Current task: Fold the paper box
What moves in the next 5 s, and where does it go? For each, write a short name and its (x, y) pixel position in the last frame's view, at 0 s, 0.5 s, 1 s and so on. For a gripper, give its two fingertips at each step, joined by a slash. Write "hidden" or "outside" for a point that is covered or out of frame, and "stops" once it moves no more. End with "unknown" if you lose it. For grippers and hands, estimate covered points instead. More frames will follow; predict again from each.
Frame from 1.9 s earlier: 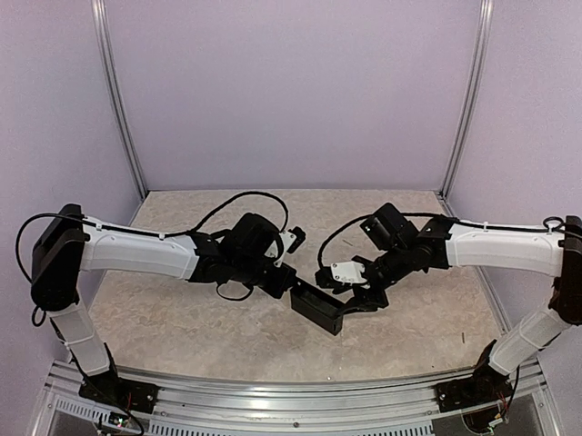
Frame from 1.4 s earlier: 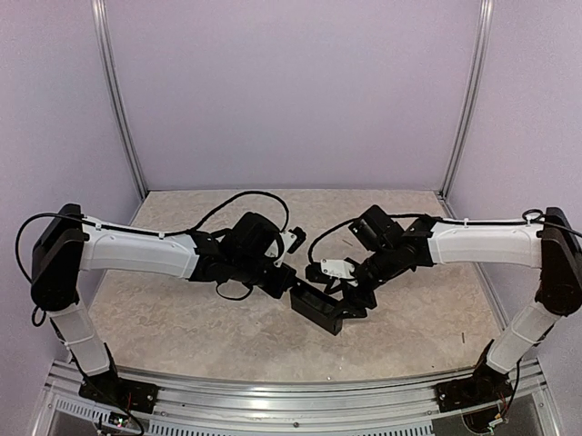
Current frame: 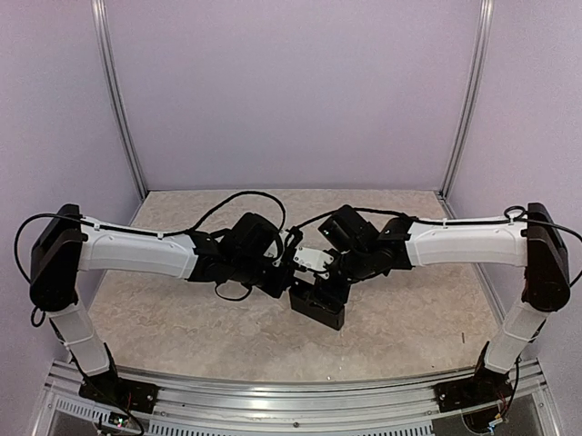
black paper box: (317, 305) (317, 305) (317, 303) (318, 302) (319, 299) (322, 299) (327, 300) (330, 302) stops
robot's left gripper: (293, 282)/(293, 283) (293, 283)/(294, 284) (291, 282)/(292, 282) (291, 282)/(291, 283) (291, 283)/(292, 284) (296, 282)/(296, 282) (300, 281)/(300, 281) (303, 286)/(304, 287) stops
robot's right gripper: (307, 306)/(315, 278) (309, 311)/(318, 279) (320, 318)/(325, 284) (322, 308)/(327, 284) (325, 304)/(328, 290) (326, 303)/(330, 291) (326, 306)/(331, 291) (342, 271)/(344, 241) (358, 297)/(354, 278) (349, 288)/(348, 274) (341, 297)/(341, 287)

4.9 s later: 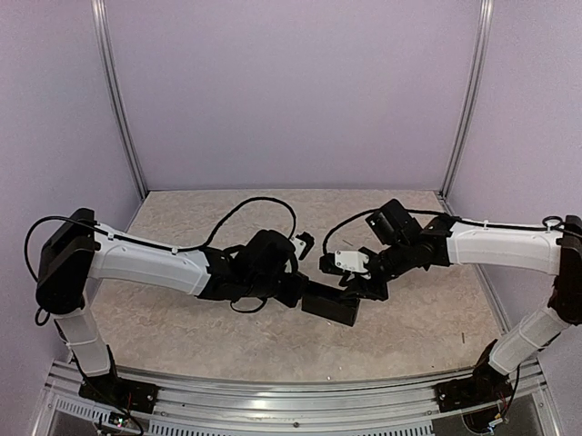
black paper box: (331, 303) (329, 305) (327, 303) (325, 304) (325, 318) (327, 319) (328, 318) (328, 318) (328, 318) (329, 318) (332, 323)
robot's left gripper: (304, 285)/(305, 286) (304, 286)/(304, 287) (297, 296)/(301, 299) (274, 292)/(283, 298) (271, 295)/(279, 300) (296, 300)/(305, 305) (302, 325)/(307, 330) (300, 328)/(305, 333) (297, 330)/(303, 336) (298, 301)/(305, 306) (307, 310)/(313, 314)
robot's right gripper: (342, 296)/(342, 285) (336, 296)/(336, 293) (334, 298)/(333, 296) (333, 304)/(333, 301) (347, 347)/(337, 305) (358, 330)/(351, 292) (357, 330)/(345, 296) (354, 324)/(342, 294) (354, 325)/(341, 294) (352, 323)/(338, 293) (356, 329)/(341, 301)

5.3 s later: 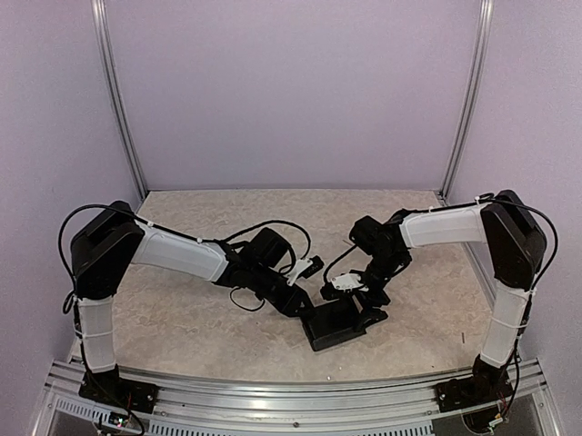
robot's left gripper: (309, 310)/(314, 314) (313, 312)/(316, 315) (314, 312)/(317, 314) (315, 312)/(317, 314) (315, 313)/(318, 315) (316, 313)/(318, 314) (303, 310)/(306, 313) (276, 327)/(281, 330) (290, 342)/(295, 345) (303, 311)/(307, 313) (285, 303)/(291, 305)
robot's right gripper: (357, 331)/(342, 303) (358, 335)/(341, 308) (355, 333)/(342, 305) (358, 327)/(344, 297) (363, 331)/(348, 301) (361, 328)/(348, 296) (360, 325)/(349, 289) (350, 307)/(345, 288) (348, 309)/(346, 300) (356, 333)/(352, 321) (350, 306)/(347, 290)

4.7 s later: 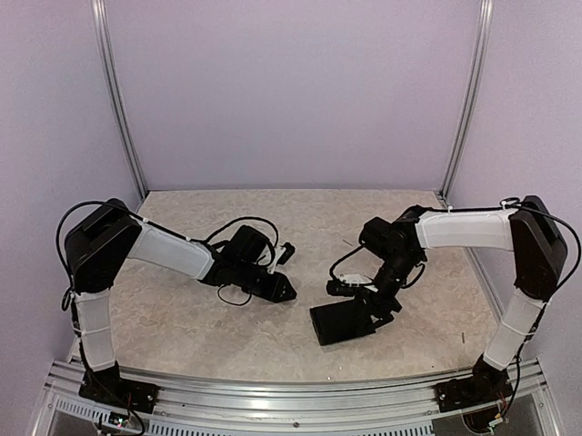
black paper box: (342, 322) (342, 322) (342, 320) (341, 315) (339, 308) (324, 322) (318, 325) stops
robot's left gripper: (290, 295)/(295, 296) (288, 312)/(294, 315) (279, 318)/(286, 321) (281, 322)/(287, 325) (304, 312)/(311, 315) (292, 298)/(300, 301) (305, 289)/(313, 292) (317, 306)/(324, 309) stops
robot's right gripper: (360, 334)/(354, 321) (339, 299)/(338, 287) (339, 305)/(338, 302) (347, 294)/(348, 294) (359, 289)/(359, 289) (345, 337)/(346, 333) (367, 289)/(370, 259) (356, 297)/(359, 271) (353, 295)/(357, 285) (349, 308)/(351, 305) (343, 310)/(346, 307)

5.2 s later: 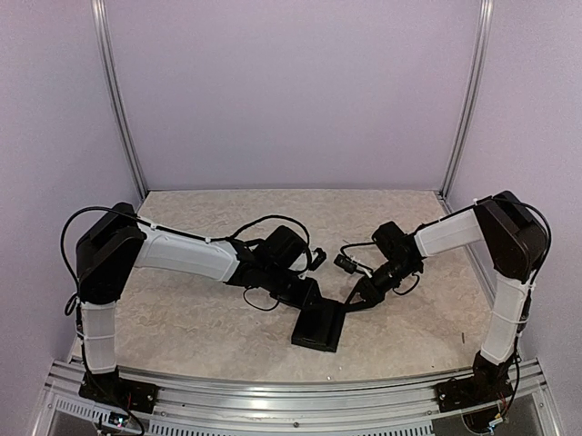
robot's right gripper: (344, 310)/(346, 307) (350, 304)/(352, 300) (346, 307)/(347, 299) (341, 303)/(342, 297) (340, 304)/(340, 303) (339, 304)/(339, 304) (338, 300)/(338, 299) (337, 298)/(337, 298) (336, 298)/(336, 297) (331, 298)/(331, 297) (334, 291)/(338, 277)

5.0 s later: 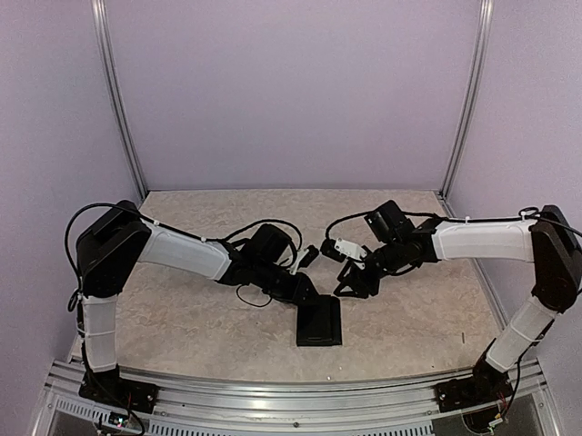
robot's left gripper: (315, 302)/(320, 302) (313, 294)/(320, 296) (309, 310)/(316, 312) (313, 312)/(318, 314) (316, 311)/(321, 312) (316, 309)/(320, 310) (319, 309)/(323, 310) (319, 309)/(323, 310) (320, 310)/(324, 310) (324, 315)/(328, 315) (326, 318)/(331, 320)
robot's right gripper: (336, 293)/(340, 279) (347, 308)/(352, 300) (342, 311)/(352, 309) (333, 319)/(344, 320) (328, 317)/(338, 322) (321, 307)/(328, 315) (319, 298)/(324, 304) (344, 298)/(346, 298) (341, 311)/(341, 311) (326, 307)/(326, 307) (322, 304)/(322, 304)

